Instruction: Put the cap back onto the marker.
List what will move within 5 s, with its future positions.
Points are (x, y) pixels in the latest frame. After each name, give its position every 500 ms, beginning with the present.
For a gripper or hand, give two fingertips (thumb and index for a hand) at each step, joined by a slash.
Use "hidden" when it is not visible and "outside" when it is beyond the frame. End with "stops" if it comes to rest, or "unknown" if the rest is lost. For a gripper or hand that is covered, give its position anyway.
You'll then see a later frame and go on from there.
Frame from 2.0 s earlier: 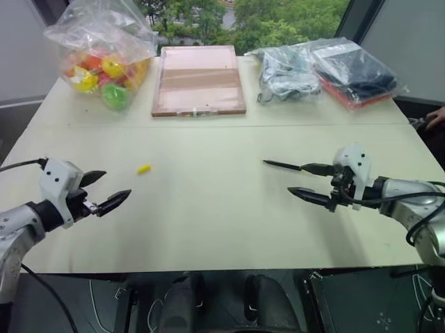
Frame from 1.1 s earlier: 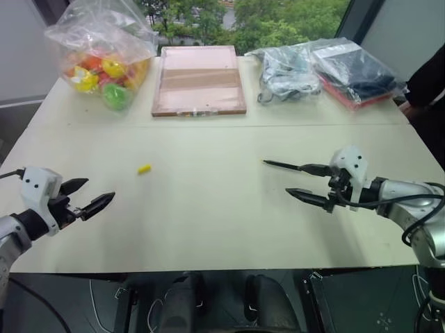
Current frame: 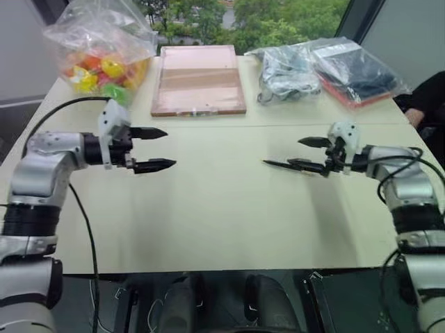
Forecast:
black marker: (287, 166) (287, 166) (287, 166) (287, 166) (275, 137) (271, 144) (273, 144) (273, 143) (281, 133) (268, 132) (261, 130)
yellow marker cap: hidden (144, 169) (144, 169) (144, 169) (144, 169) (144, 169) (144, 169) (145, 168) (159, 136) (200, 126) (210, 126)
left gripper: (168, 134)/(177, 162) (170, 146)/(179, 173) (170, 146)/(180, 173) (168, 150)/(179, 176) (111, 142)/(129, 166) (124, 150)/(140, 172) (140, 157)/(154, 176) (146, 163)/(151, 169) (164, 133)/(166, 138) (206, 123)/(207, 130) (215, 124)/(216, 131)
right gripper: (298, 141)/(286, 160) (282, 151)/(274, 170) (278, 155)/(271, 174) (273, 162)/(272, 166) (258, 132)/(257, 137) (254, 138)/(253, 145) (257, 138)/(255, 144) (257, 137)/(256, 143) (265, 127)/(264, 134) (252, 127)/(251, 134) (245, 126)/(245, 133)
human hand on the right: (406, 119)/(414, 129) (421, 139)/(433, 158) (421, 138)/(433, 158) (430, 135)/(437, 157) (427, 99)/(416, 105) outside outside outside (426, 126)/(438, 147) outside outside

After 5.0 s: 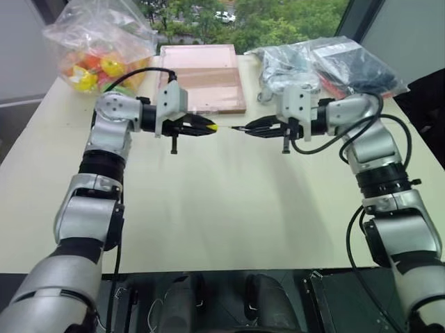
black marker: (261, 130) (256, 130) (255, 130) (255, 132) (256, 133) (258, 136) (257, 136) (255, 138) (251, 143) (249, 144) (250, 140)
yellow marker cap: (210, 126) (219, 127) (221, 128) (223, 130) (225, 130) (227, 134) (228, 132) (227, 135) (224, 142) (223, 142) (225, 138)
left gripper: (215, 124)/(216, 131) (223, 125)/(225, 131) (227, 125)/(228, 132) (228, 128)/(229, 134) (230, 128)/(231, 135) (233, 132)/(233, 138) (234, 130)/(234, 136) (232, 133)/(232, 139) (229, 140)/(229, 146) (228, 140)/(228, 147) (233, 137)/(231, 151)
right gripper: (245, 126)/(245, 133) (241, 126)/(240, 133) (240, 127)/(239, 133) (240, 129)/(240, 135) (241, 130)/(241, 136) (243, 133)/(243, 139) (243, 133)/(242, 139) (241, 135)/(241, 141) (238, 141)/(237, 148) (235, 142)/(235, 148) (237, 138)/(236, 144)

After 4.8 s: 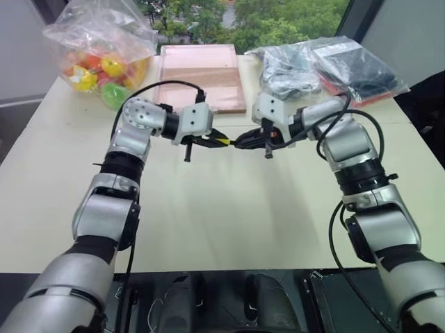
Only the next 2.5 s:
black marker: (249, 143) (252, 137) (265, 139) (311, 145) (333, 165) (327, 179)
yellow marker cap: (223, 141) (227, 135) (243, 134) (295, 132) (321, 147) (315, 160)
left gripper: (229, 139)/(228, 146) (239, 133)/(235, 158) (223, 126)/(224, 150) (188, 113)/(201, 128) (155, 127)/(176, 132) (147, 142)/(168, 144)
right gripper: (236, 141)/(235, 147) (238, 134)/(238, 139) (253, 135)/(252, 140) (303, 138)/(301, 142) (327, 154)/(323, 156) (337, 161)/(316, 165)

